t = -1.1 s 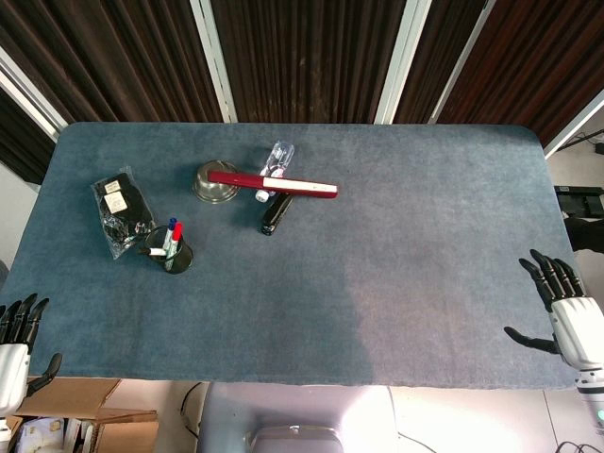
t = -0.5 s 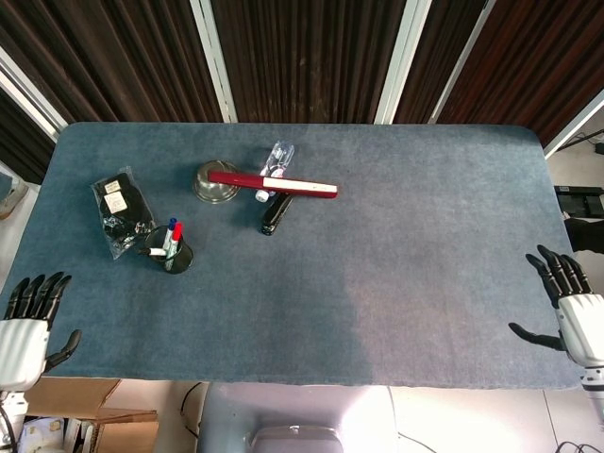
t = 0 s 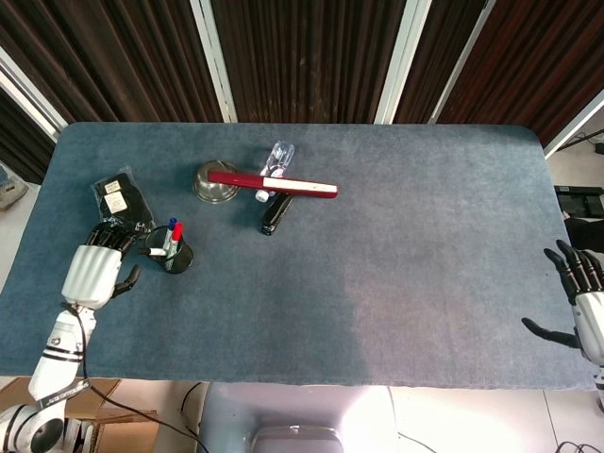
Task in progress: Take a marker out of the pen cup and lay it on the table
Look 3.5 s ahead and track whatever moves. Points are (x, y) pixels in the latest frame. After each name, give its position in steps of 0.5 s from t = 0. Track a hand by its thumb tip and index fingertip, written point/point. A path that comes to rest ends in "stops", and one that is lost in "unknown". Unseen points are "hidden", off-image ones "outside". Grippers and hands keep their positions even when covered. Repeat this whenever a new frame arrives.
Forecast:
white marker with black cap: (161, 253) (161, 253) (161, 253) (160, 253) (173, 250) (216, 245) (261, 249) (259, 257)
left robot hand: (138, 267)/(145, 229) (149, 259)/(152, 236) (148, 255)/(149, 243) (146, 254)/(147, 245) (162, 252)/(161, 242) (207, 247)/(204, 236) (259, 248)/(260, 230) (253, 249)/(260, 202)

